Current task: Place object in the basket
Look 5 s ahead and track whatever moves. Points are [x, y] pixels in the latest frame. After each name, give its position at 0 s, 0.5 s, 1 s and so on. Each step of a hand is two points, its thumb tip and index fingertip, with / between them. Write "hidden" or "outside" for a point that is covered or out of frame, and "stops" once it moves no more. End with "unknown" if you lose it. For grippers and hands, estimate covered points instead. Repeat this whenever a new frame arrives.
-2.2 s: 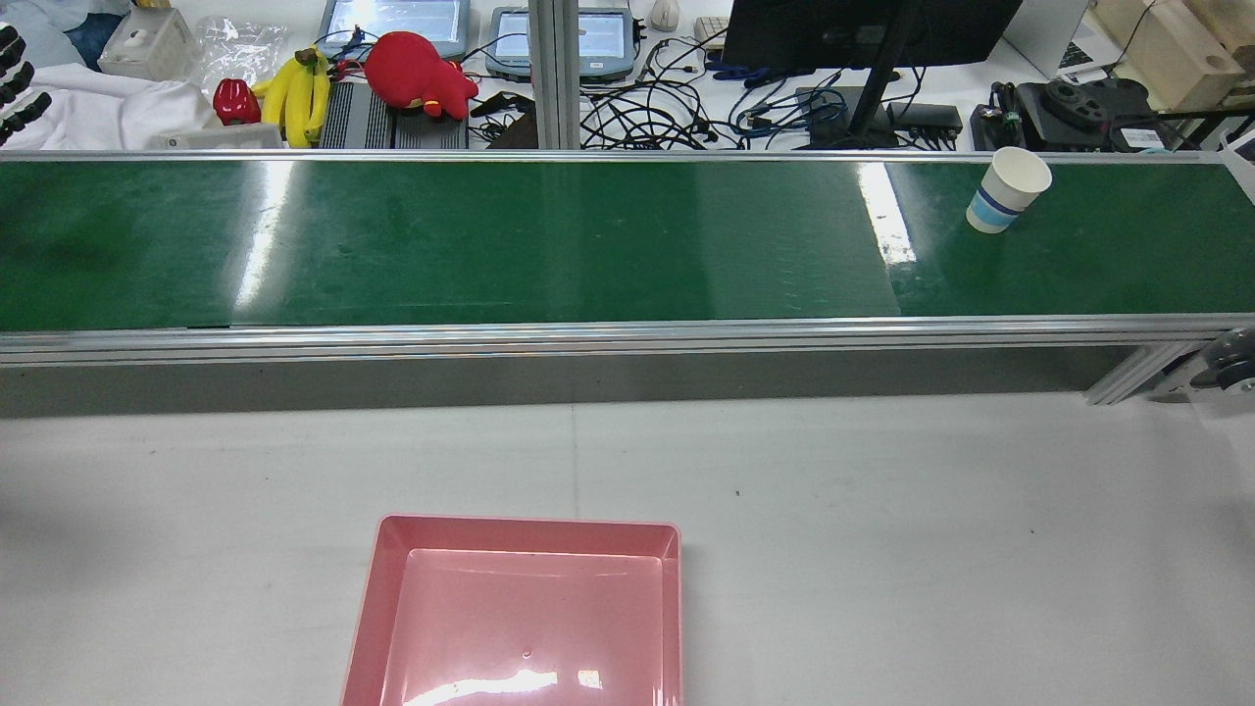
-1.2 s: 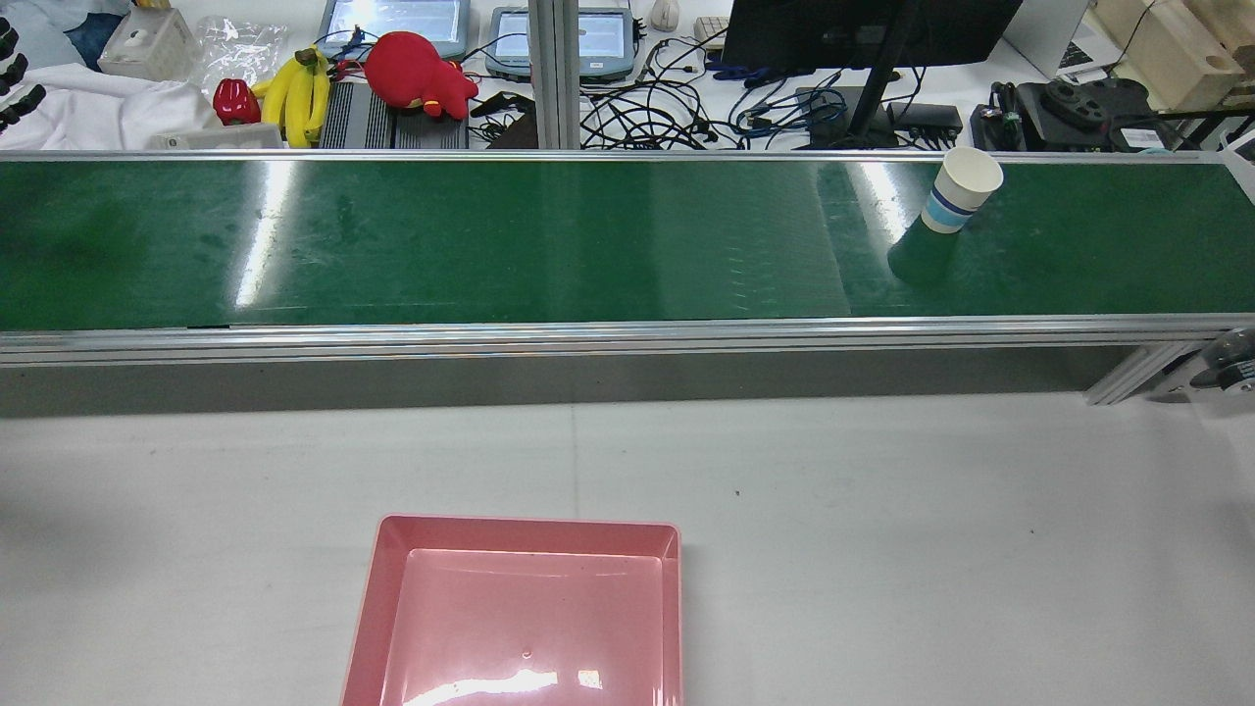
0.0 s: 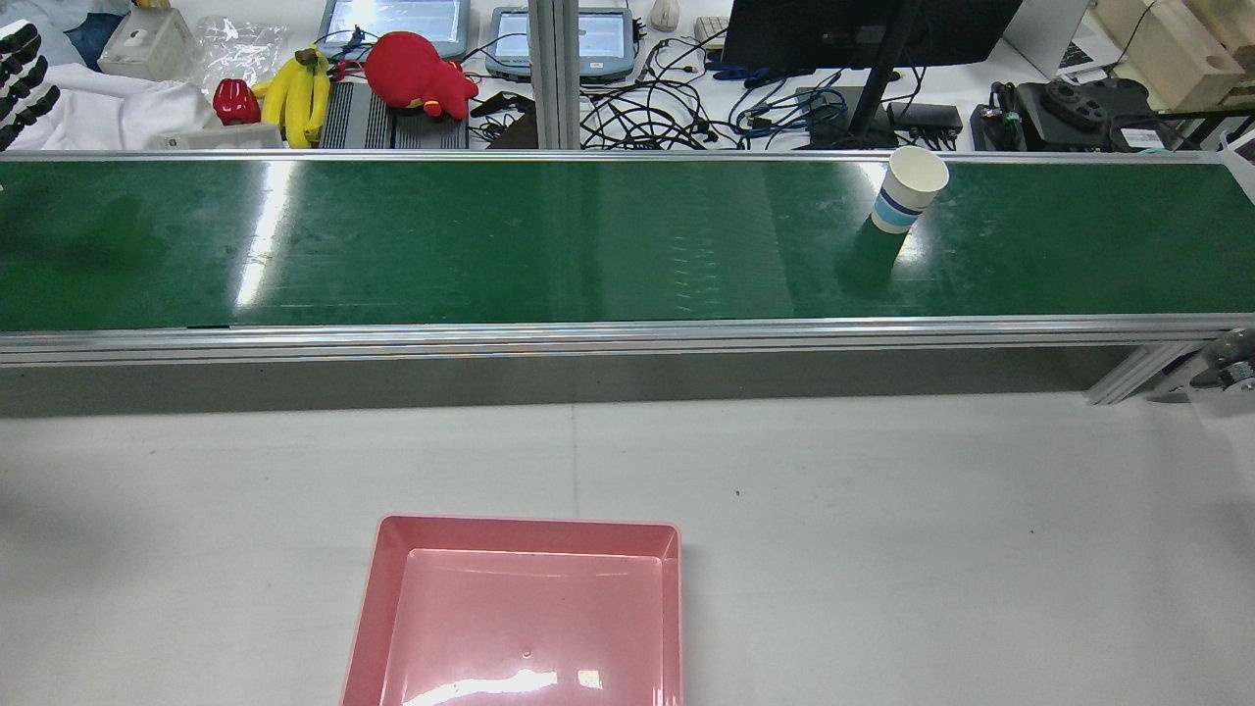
paper cup with blue stripes: [908, 188] [895, 188] [863, 188] [841, 188] [823, 188] [799, 188] [772, 188] [740, 188] [726, 188] [692, 188] [675, 188]
black and white five-fingered robot hand: [2, 188]/[31, 24] [16, 204]/[56, 42] [15, 206]/[60, 44] [7, 206]/[57, 45] [6, 203]/[57, 47] [7, 205]/[57, 49] [8, 208]/[57, 52] [12, 212]/[61, 57] [17, 216]/[66, 62] [23, 219]/[74, 72] [25, 223]/[73, 76]

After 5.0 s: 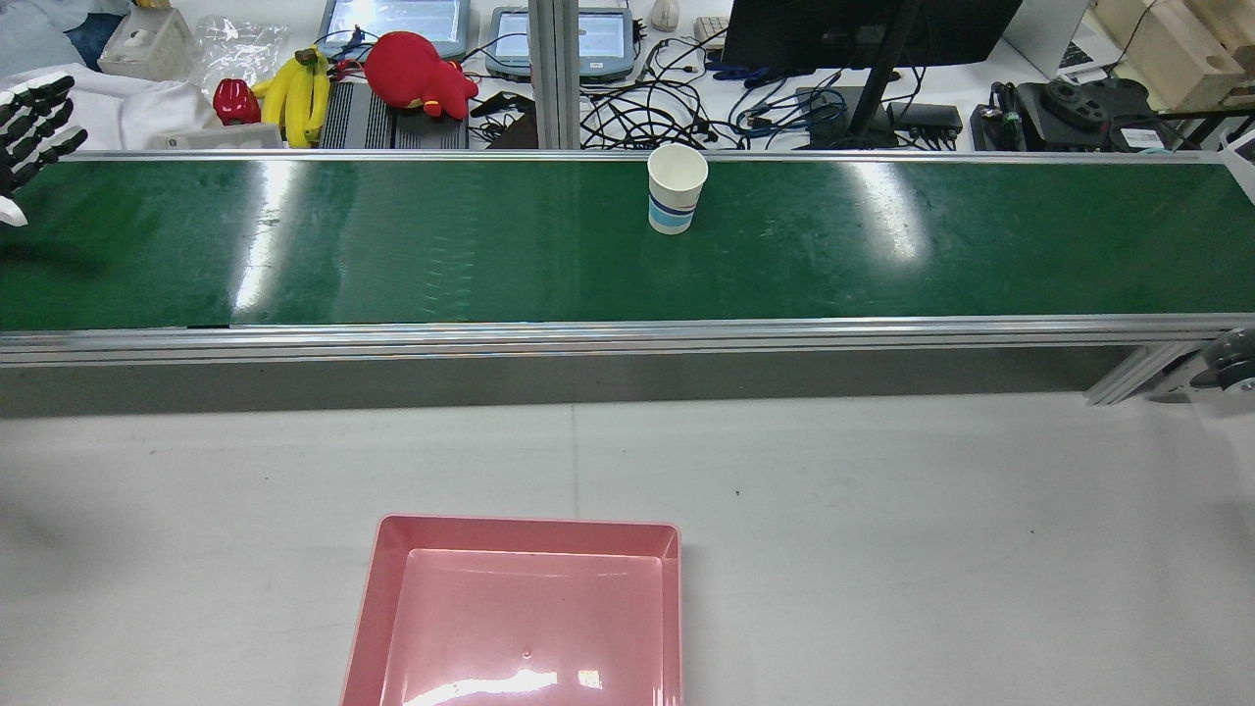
paper cup with blue stripes: [675, 188] [662, 188] [640, 188] [612, 188] [582, 188] [558, 188] [536, 188] [505, 188] [473, 188] [453, 188] [431, 188]
black and white five-fingered robot hand: [25, 224]/[73, 76] [26, 221]/[72, 74] [30, 209]/[66, 60] [54, 182]/[77, 34] [101, 179]/[118, 36] [136, 196]/[151, 56] [137, 200]/[150, 58] [136, 199]/[150, 56] [138, 195]/[152, 52] [139, 195]/[154, 53] [150, 202]/[159, 60]

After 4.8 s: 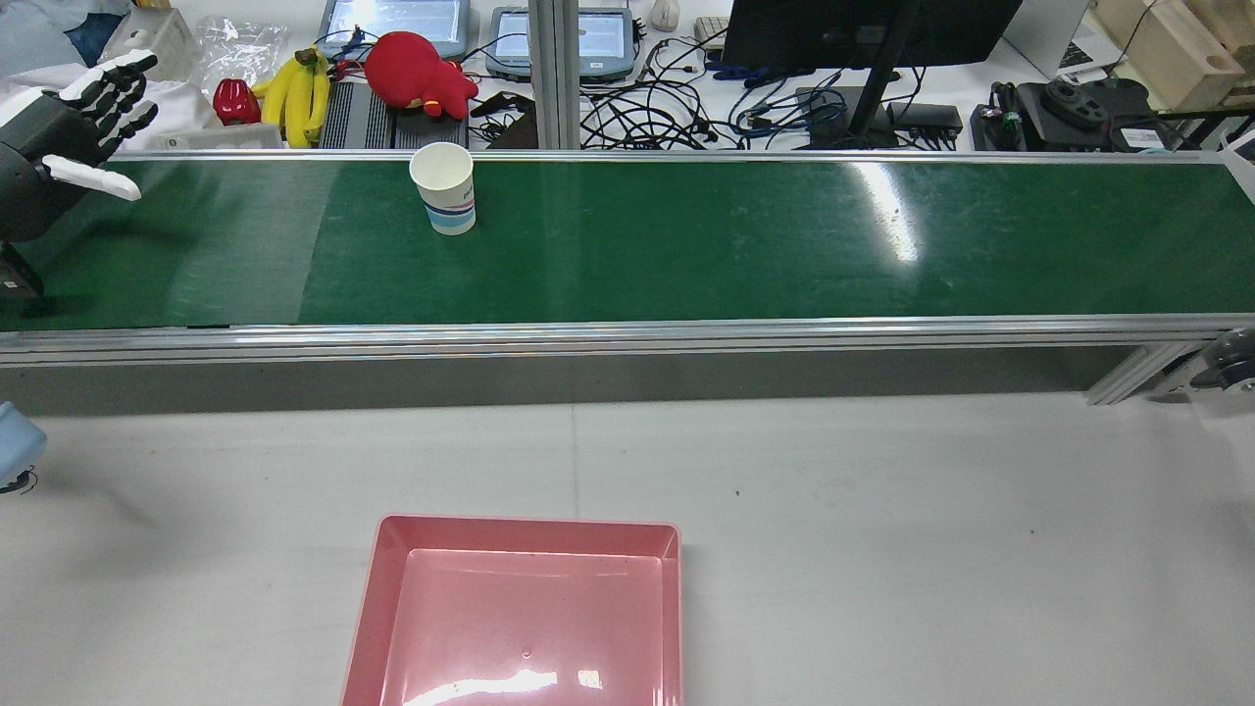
paper cup with blue stripes: [445, 188] [415, 188] [398, 188] [360, 188] [339, 188] [322, 188] [282, 188] [262, 188] [230, 188] [203, 188] [180, 188]
black and white five-fingered robot hand: [139, 196]/[155, 55] [163, 208]/[163, 65] [170, 208]/[161, 59] [162, 206]/[159, 54] [160, 207]/[160, 55] [159, 208]/[161, 57] [162, 215]/[166, 67] stops

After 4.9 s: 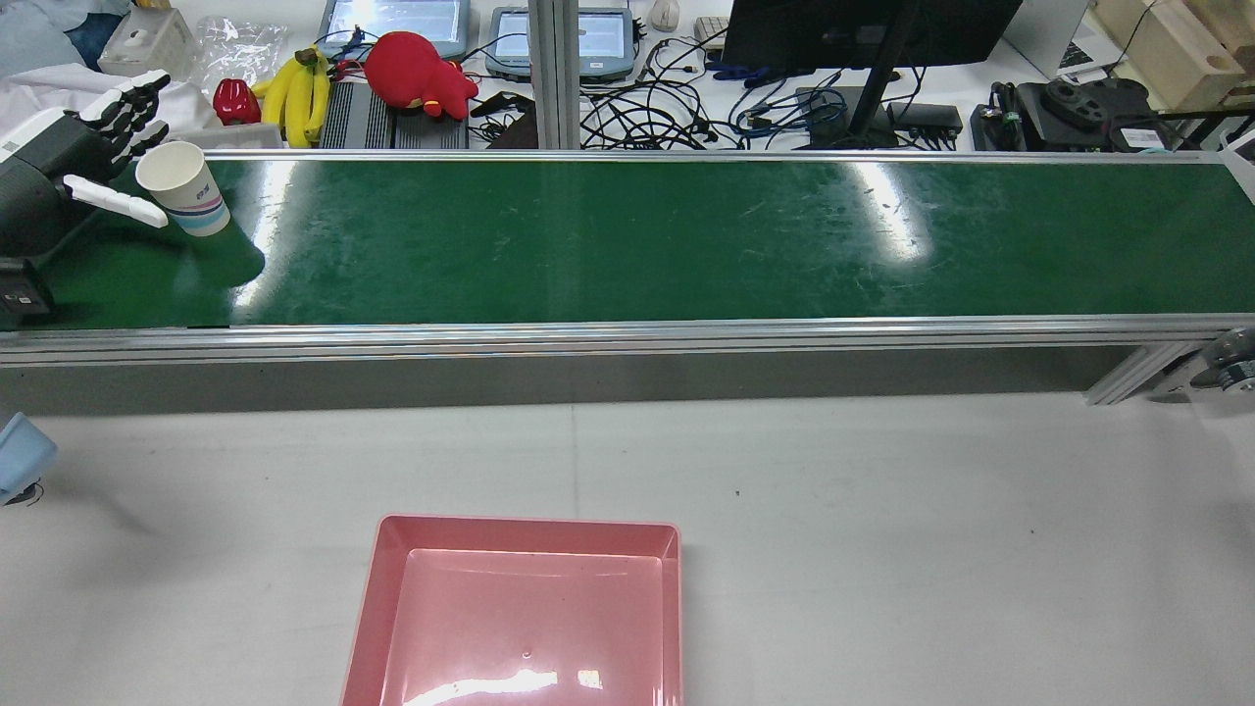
paper cup with blue stripes: [182, 188] [172, 188] [149, 187] [130, 185] [122, 181] [116, 167] [134, 179] [166, 211] [325, 377] [471, 547] [501, 667]
black and white five-fingered robot hand: [167, 224]/[169, 75] [167, 223]/[167, 77] [167, 217]/[181, 93] [171, 199]/[173, 116] [168, 174]/[146, 131] [165, 154]/[138, 117] [182, 165]/[156, 127] [206, 197]/[189, 154] [359, 391]/[356, 341] [479, 579]/[510, 495] [401, 672]/[552, 439]

